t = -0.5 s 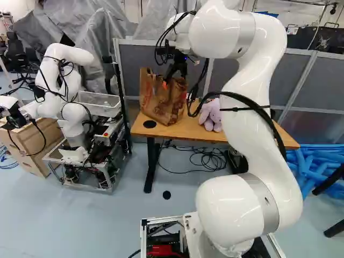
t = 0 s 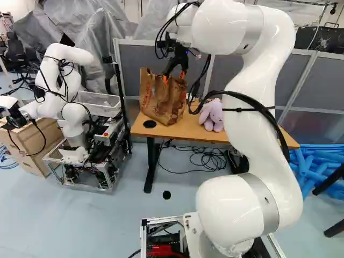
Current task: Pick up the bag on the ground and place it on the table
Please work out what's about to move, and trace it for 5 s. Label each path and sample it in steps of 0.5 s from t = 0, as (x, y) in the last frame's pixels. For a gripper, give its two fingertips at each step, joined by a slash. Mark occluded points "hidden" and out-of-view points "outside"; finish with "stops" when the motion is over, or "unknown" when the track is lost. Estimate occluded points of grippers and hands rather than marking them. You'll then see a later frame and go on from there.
robot's right gripper: (166, 86)/(180, 82) (166, 80)/(181, 76) (166, 74)/(181, 70) (167, 71)/(182, 67) (167, 71)/(182, 67) (167, 71)/(182, 67) (167, 71)/(182, 67) (167, 71)/(182, 67) (167, 73)/(182, 68) (167, 75)/(183, 71) (168, 80)/(185, 75)

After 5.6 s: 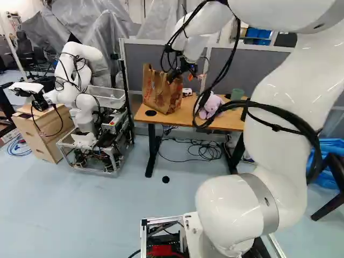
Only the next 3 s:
robot's right gripper: (170, 87)/(188, 82) (172, 95)/(192, 91) (174, 103)/(195, 99) (176, 109)/(197, 107) (177, 114)/(199, 113) (177, 117)/(200, 117) (178, 118)/(201, 118)

